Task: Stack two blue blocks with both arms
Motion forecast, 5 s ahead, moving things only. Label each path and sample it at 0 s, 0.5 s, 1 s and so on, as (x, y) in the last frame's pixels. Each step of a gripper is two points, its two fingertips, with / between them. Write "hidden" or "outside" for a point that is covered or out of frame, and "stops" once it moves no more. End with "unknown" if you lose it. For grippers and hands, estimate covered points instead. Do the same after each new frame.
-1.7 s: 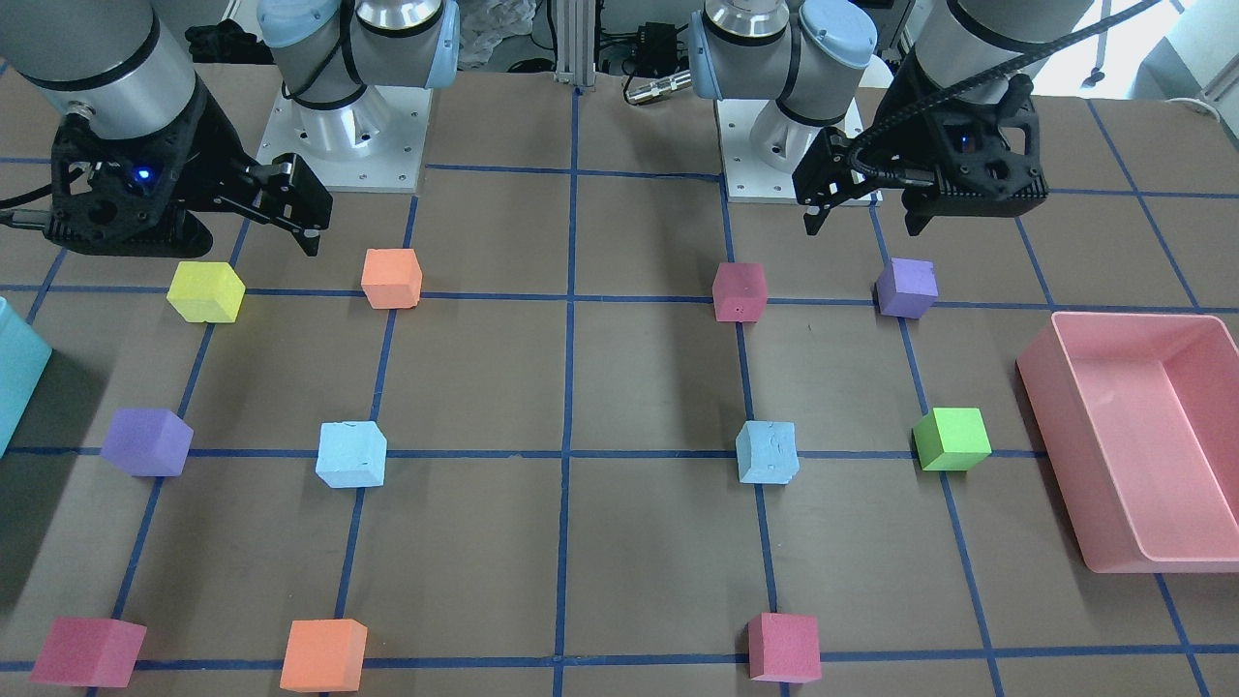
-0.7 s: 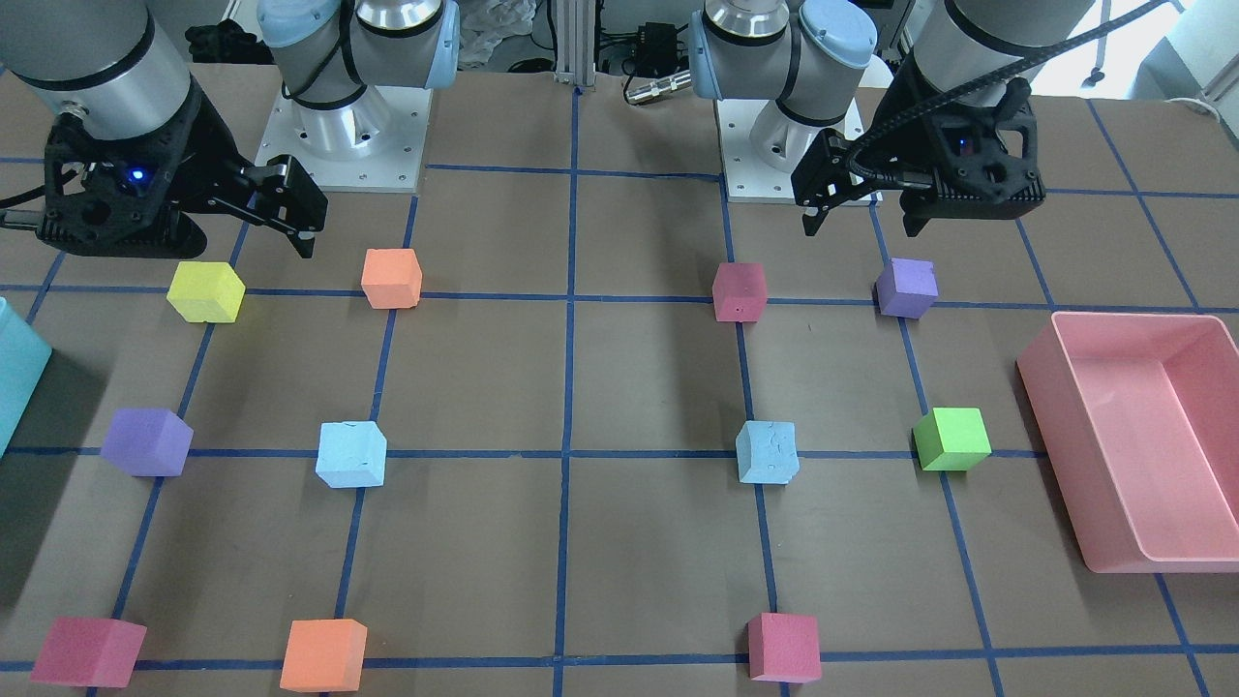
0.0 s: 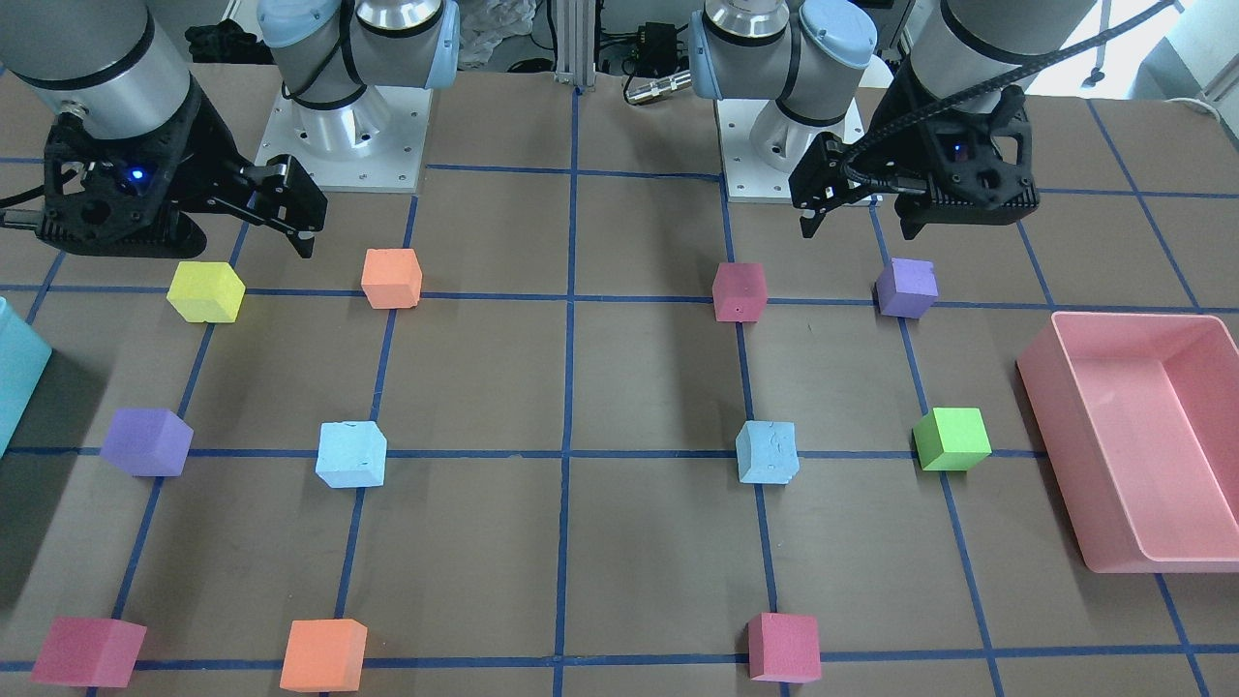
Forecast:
light blue block: (350, 453) (350, 453) (350, 453) (350, 453) (350, 453) (350, 453) (351, 454) (352, 457) (354, 460) (422, 440) (518, 410)
robot's left gripper: (900, 232)/(808, 231) (895, 229)/(804, 227) (898, 229)/(807, 227) (903, 240)/(811, 239) (920, 246)/(826, 247) (931, 259)/(835, 262) (903, 307)/(811, 307) (867, 374)/(783, 374) (841, 426)/(764, 427) (806, 449)/(733, 447) (799, 446)/(729, 444)
robot's right gripper: (306, 249)/(201, 246) (305, 249)/(200, 247) (304, 250)/(200, 247) (305, 249)/(200, 246) (313, 288)/(210, 285) (332, 417)/(238, 417) (360, 469)/(277, 471) (382, 443)/(307, 445) (377, 450)/(327, 451) (428, 446)/(383, 444) (545, 399)/(504, 396)

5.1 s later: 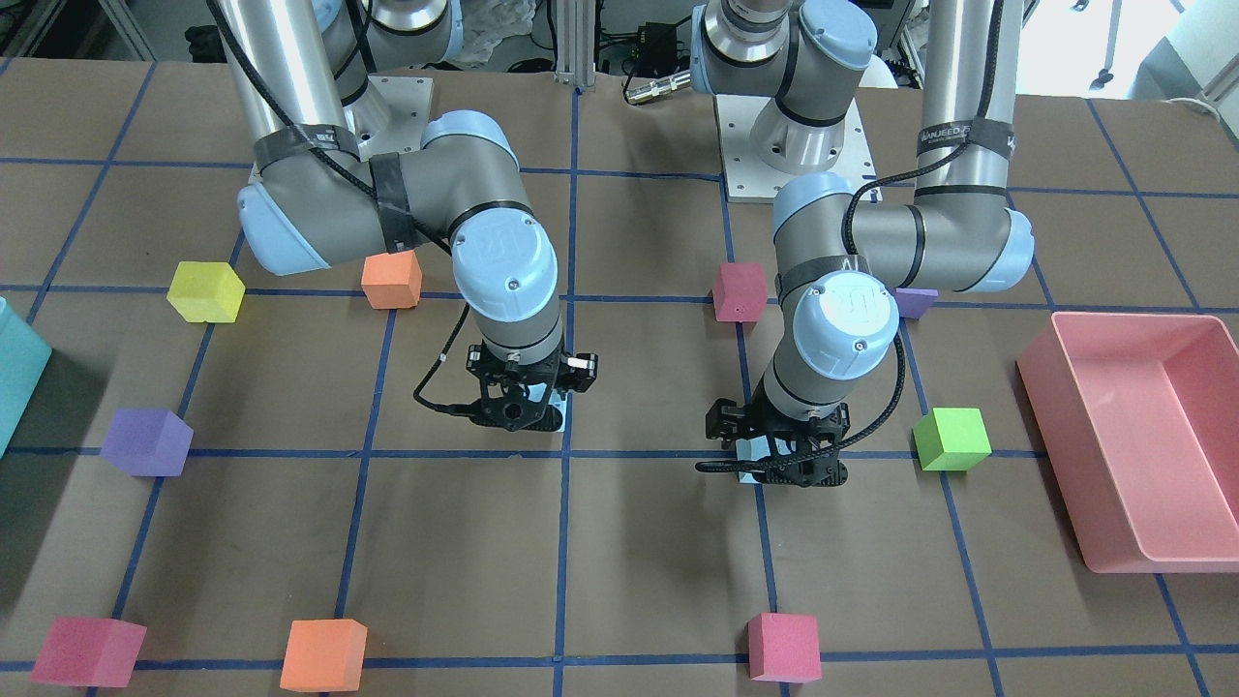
light blue block: (540, 403) (550, 394) (560, 385) (567, 378) stops
light blue block: (767, 451) (767, 451) (767, 451) (754, 446) (700, 423) (647, 401) (607, 375) (575, 351) stops
robot's left gripper: (798, 445)/(728, 443) (796, 443)/(727, 441) (801, 453)/(732, 451) (796, 455)/(736, 452) (778, 455)/(744, 454) (685, 413)/(649, 414) (594, 351)/(558, 352) (599, 345)/(563, 347) (598, 360)/(563, 362) (590, 363)/(555, 365) (585, 357)/(550, 358)
robot's right gripper: (558, 391)/(518, 388) (586, 369)/(548, 367) (594, 368)/(540, 365) (581, 367)/(510, 362) (461, 349)/(375, 343) (385, 277)/(289, 277) (300, 270)/(203, 260) (278, 259)/(179, 246) (273, 256)/(173, 241) stops

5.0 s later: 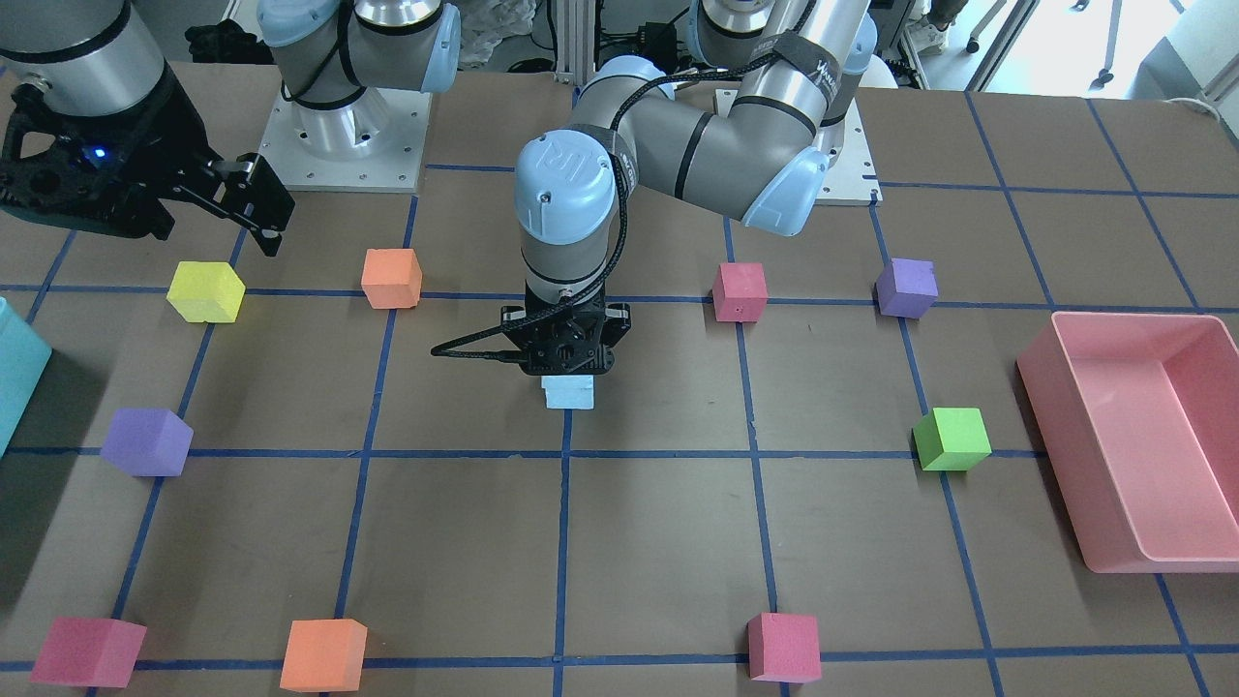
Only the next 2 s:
robot's left gripper: (585, 357)/(550, 358) (586, 357)/(549, 357) (604, 355)/(533, 354) (672, 346)/(590, 344) (843, 302)/(750, 300)
robot's right gripper: (272, 248)/(172, 233) (273, 248)/(173, 233) (280, 240)/(180, 226) (302, 229)/(202, 217) (315, 225)/(214, 216)

